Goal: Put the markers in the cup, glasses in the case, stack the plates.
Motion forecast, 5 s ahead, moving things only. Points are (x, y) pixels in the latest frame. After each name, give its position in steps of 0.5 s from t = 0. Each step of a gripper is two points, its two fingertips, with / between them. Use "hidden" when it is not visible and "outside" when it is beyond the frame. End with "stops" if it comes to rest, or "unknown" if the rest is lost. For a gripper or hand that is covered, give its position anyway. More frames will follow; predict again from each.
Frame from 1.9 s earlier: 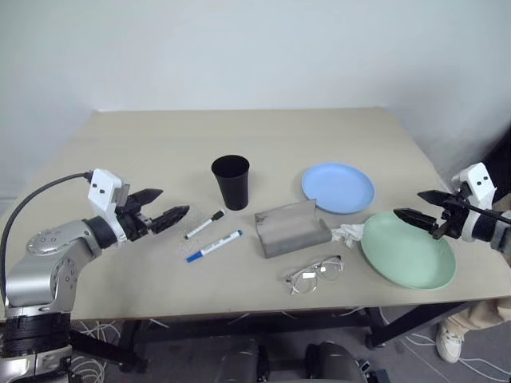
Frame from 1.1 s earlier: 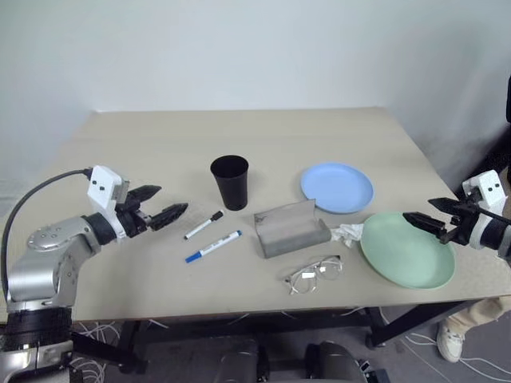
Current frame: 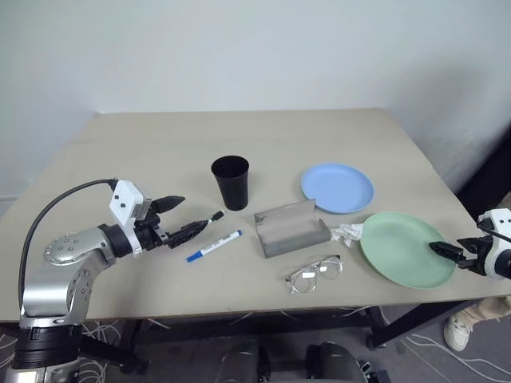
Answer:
green plate: (408, 250) (399, 249) (412, 227) (400, 186) (355, 175) (332, 179) (324, 183) stops
crumpled white tissue: (347, 234) (344, 232) (348, 235) (344, 234) (343, 234) (337, 232) (335, 231) (333, 231) (333, 231) (336, 231) (340, 193)
clear-framed glasses: (315, 274) (315, 274) (315, 274) (311, 273) (310, 273) (306, 272) stops
gray glasses case: (291, 229) (291, 229) (291, 229) (287, 229) (286, 229) (281, 229) stops
blue-capped marker: (214, 246) (214, 246) (214, 246) (212, 247) (210, 247) (204, 249) stops
black-capped marker: (204, 225) (204, 225) (204, 225) (201, 226) (200, 226) (195, 228) stops
left gripper: (185, 199)/(209, 221) (187, 203)/(210, 226) (192, 197)/(215, 219) (191, 194)/(218, 215) (189, 194)/(218, 214) (189, 195)/(215, 215) stops
right gripper: (457, 240)/(429, 244) (438, 242)/(430, 241) (454, 210)/(449, 208) (443, 174)/(438, 172) (388, 167)/(383, 166) (367, 172)/(362, 170) (368, 173)/(350, 170) (369, 191)/(349, 201) (350, 213)/(335, 230) (340, 223)/(331, 234) (344, 186)/(340, 191)

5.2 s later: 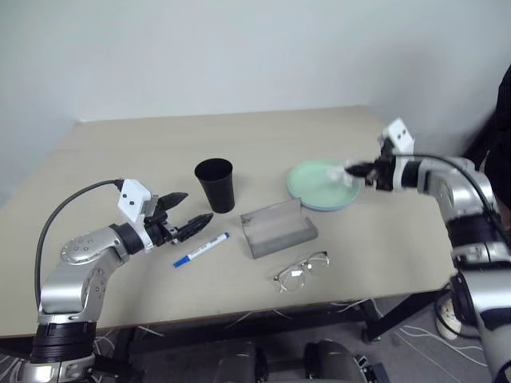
crumpled white tissue: (342, 173) (331, 186) (343, 184) (343, 184) (348, 185) stops
clear-framed glasses: (302, 271) (302, 271) (302, 271) (303, 271) (307, 271) (307, 271) (307, 271) (305, 268) (303, 264) stops
left gripper: (188, 194)/(213, 214) (190, 194)/(214, 215) (221, 193)/(243, 221) (270, 206)/(285, 240) (301, 229)/(306, 265) (310, 241)/(314, 272) (314, 250)/(317, 266) (313, 255)/(316, 262) (311, 254)/(313, 260) (307, 255)/(309, 259) (305, 252)/(306, 257)
right gripper: (347, 167)/(345, 170) (341, 156)/(328, 164) (365, 136)/(345, 155) (342, 171)/(340, 197) (346, 208)/(354, 241) (348, 211)/(357, 246) (365, 215)/(371, 251) (367, 212)/(372, 249) (365, 211)/(371, 248) stops

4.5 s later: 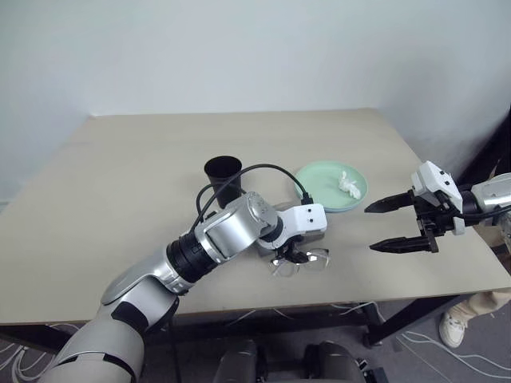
clear-framed glasses: (301, 262) (301, 261) (300, 260) (305, 249) (287, 218) (286, 226) (286, 235) (285, 237) (285, 238) (287, 241) (287, 243)
gray glasses case: (285, 228) (285, 228) (285, 228) (285, 228) (285, 228) (285, 229) (287, 230) (287, 231) (288, 232) (292, 239) (293, 245)
left gripper: (307, 255)/(309, 259) (305, 252)/(306, 257) (303, 250)/(303, 255) (305, 240)/(307, 245) (288, 211)/(289, 216) (288, 219)/(289, 226) (289, 214)/(292, 231) (295, 177)/(300, 205) (288, 171)/(291, 194) (291, 194)/(291, 215) (288, 209)/(287, 232)
right gripper: (364, 211)/(369, 247) (363, 210)/(368, 246) (363, 209)/(366, 246) (361, 204)/(366, 241) (360, 204)/(364, 241) (358, 203)/(361, 239) (355, 202)/(359, 238) (353, 198)/(356, 234) stops

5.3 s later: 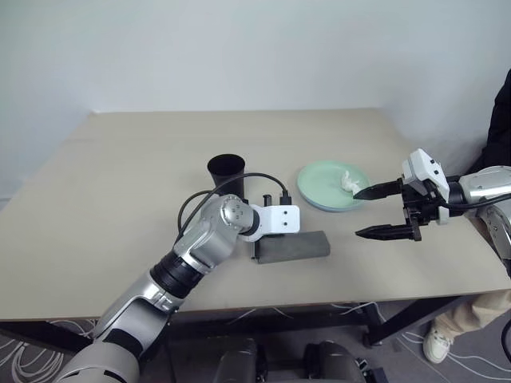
blue-capped marker: hidden (210, 245) (210, 245) (210, 245) (210, 245) (211, 244) (245, 165) (238, 142) (230, 171) (228, 180) (229, 180)
left gripper: (287, 214)/(286, 238) (241, 195)/(248, 216) (217, 208)/(231, 235) (212, 219)/(224, 245) (220, 227)/(226, 248) (223, 237)/(226, 244) (253, 154)/(257, 158) (242, 128)/(247, 132) (228, 129)/(248, 140) (184, 139)/(206, 164) (196, 200)/(212, 222)
right gripper: (353, 197)/(354, 233) (353, 198)/(355, 234) (351, 199)/(353, 234) (349, 199)/(350, 234) (346, 198)/(348, 233) (344, 198)/(346, 233) (342, 195)/(344, 230) (340, 194)/(342, 229) (339, 194)/(340, 229) (337, 194)/(339, 229) (332, 195)/(334, 230)

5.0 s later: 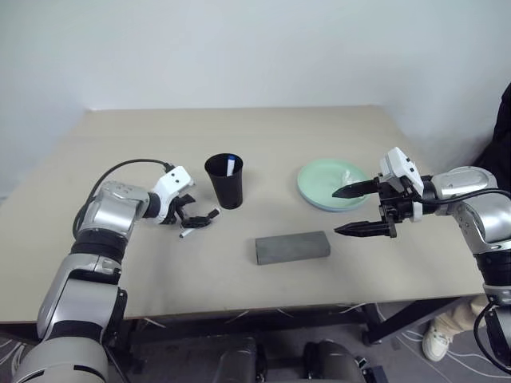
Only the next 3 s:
blue-capped marker: (229, 180) (227, 178) (225, 177) (222, 178) stops
black-capped marker: (200, 223) (200, 222) (202, 219) (211, 165) (216, 131) (219, 169) (221, 184)
left gripper: (196, 200)/(212, 222) (206, 210)/(213, 220) (214, 212)/(216, 217) (219, 156)/(222, 160) (220, 119)/(225, 122) (216, 136)/(228, 142) (201, 124)/(228, 137)

